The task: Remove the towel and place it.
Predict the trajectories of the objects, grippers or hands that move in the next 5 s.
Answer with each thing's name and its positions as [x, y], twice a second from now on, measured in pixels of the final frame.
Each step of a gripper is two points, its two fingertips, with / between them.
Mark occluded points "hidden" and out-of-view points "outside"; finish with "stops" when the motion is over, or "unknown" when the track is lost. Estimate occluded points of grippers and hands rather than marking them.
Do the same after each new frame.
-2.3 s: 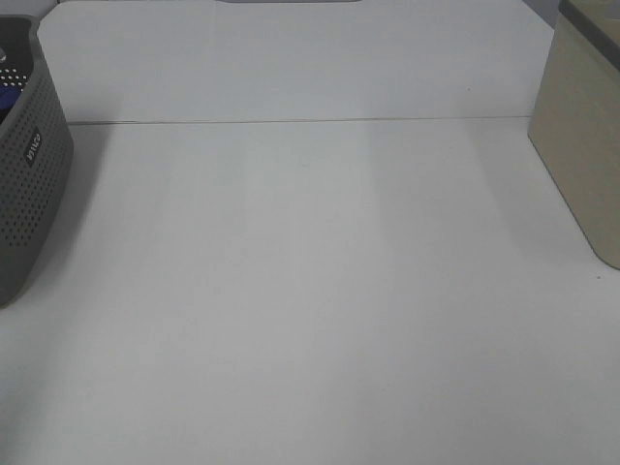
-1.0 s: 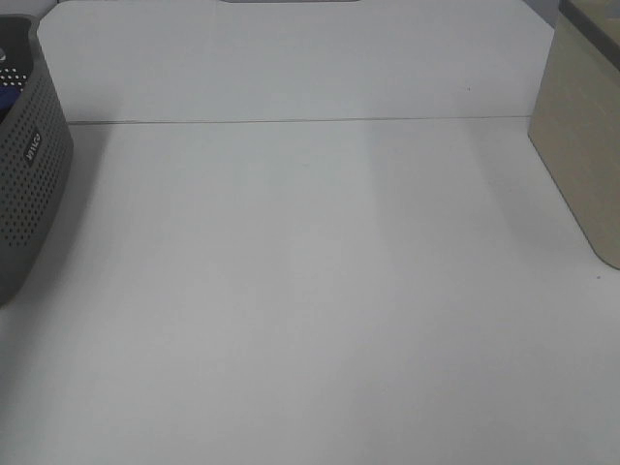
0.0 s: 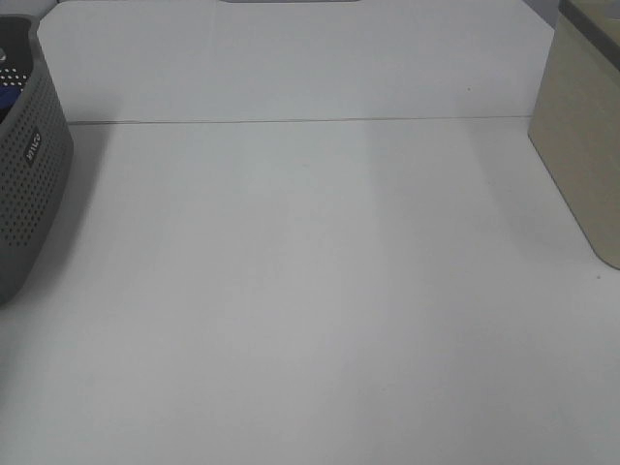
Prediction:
blue towel: [8, 99] [8, 99] [8, 99] [8, 98] [18, 81] [30, 66] [89, 68] [130, 70] [120, 72] [111, 73] [102, 78]
right gripper: outside outside outside outside outside outside [516, 165]/[567, 118] [425, 107]/[467, 80] [317, 79]/[366, 52] [187, 84]/[241, 56] [141, 105]/[173, 86]

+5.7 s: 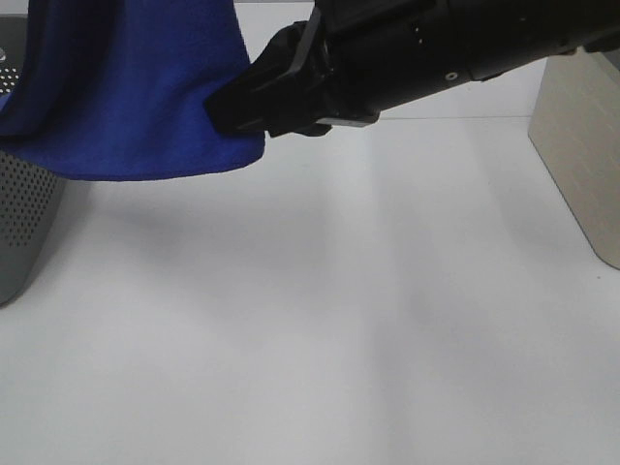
blue towel: [131, 93] [237, 65] [384, 118] [373, 115] [330, 108] [299, 87] [298, 64] [328, 67] [329, 95] [320, 129] [312, 163]
right gripper: [209, 114]/[215, 105] [362, 52]/[360, 43] outside outside outside outside outside outside outside outside [544, 147]/[556, 163]

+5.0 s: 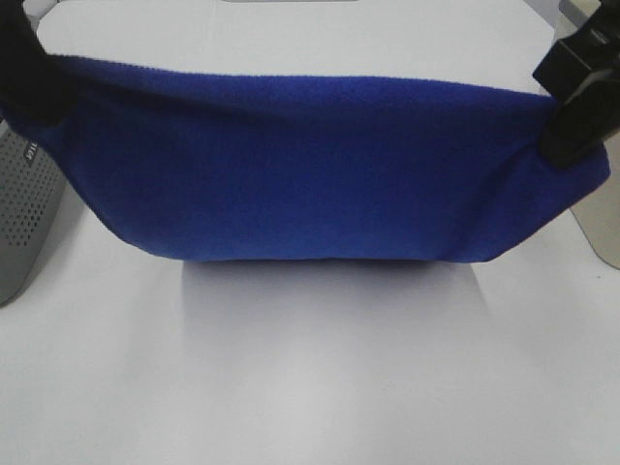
blue towel: [312, 163] [312, 254] [340, 330] [345, 331] stops
left gripper: [60, 118]/[74, 103] [56, 306]/[71, 289] outside outside outside outside [160, 314]/[217, 322] [130, 211]/[192, 207] [133, 149]/[197, 139] [152, 156]/[213, 145] [165, 169]/[221, 157]
right gripper: [544, 147]/[556, 163] [563, 287]/[578, 304] [577, 441]/[587, 457] outside outside outside [560, 240]/[616, 229] [533, 144]/[589, 159] [513, 101]/[580, 129] [473, 116]/[539, 136] [432, 134]/[489, 147]

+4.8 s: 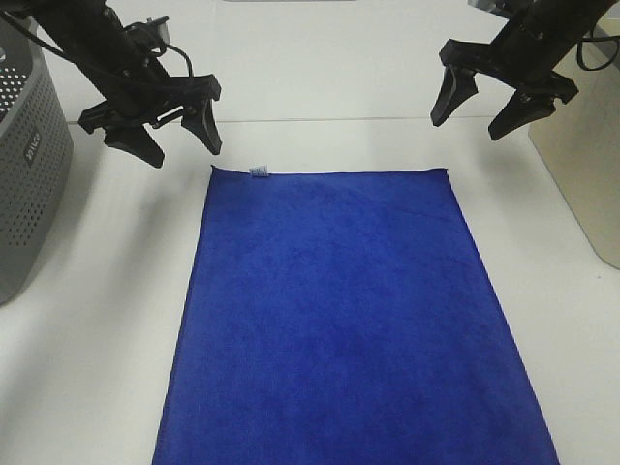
blue towel: [345, 331] [345, 331] [345, 331] [345, 331] [345, 331] [345, 331] [345, 328] [345, 308] [342, 286] [342, 295] [344, 299]
left gripper: [159, 166]/[217, 153] [174, 174]/[227, 162] [189, 182]/[238, 170] [203, 181]/[251, 171] [220, 179]/[268, 171] [245, 183]/[254, 179] [244, 171]/[251, 168] [240, 106]/[248, 102] [235, 75]/[248, 70] [247, 93]/[262, 87] [249, 99]/[263, 93]
right gripper: [436, 124]/[494, 138] [427, 149]/[481, 160] [419, 174]/[469, 183] [410, 174]/[457, 184] [398, 172]/[442, 182] [410, 181]/[420, 184] [414, 171]/[421, 174] [418, 119]/[425, 124] [413, 73]/[424, 82] [402, 87]/[416, 94] [396, 94]/[411, 102]

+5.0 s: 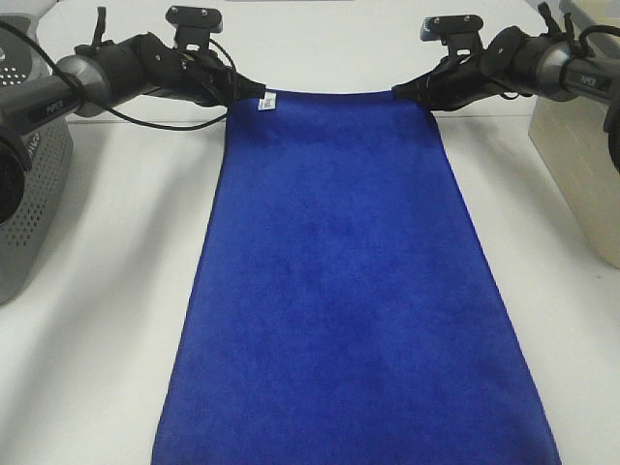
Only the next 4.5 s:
left gripper: [249, 99]/[263, 93] [249, 105]/[262, 99] [243, 109]/[261, 101] [235, 98]/[256, 88] [153, 60]/[214, 67] outside outside outside outside outside
right gripper: [396, 94]/[411, 102] [395, 106]/[410, 117] [401, 97]/[418, 107] [416, 72]/[437, 71] [431, 33]/[488, 44] outside outside outside outside outside

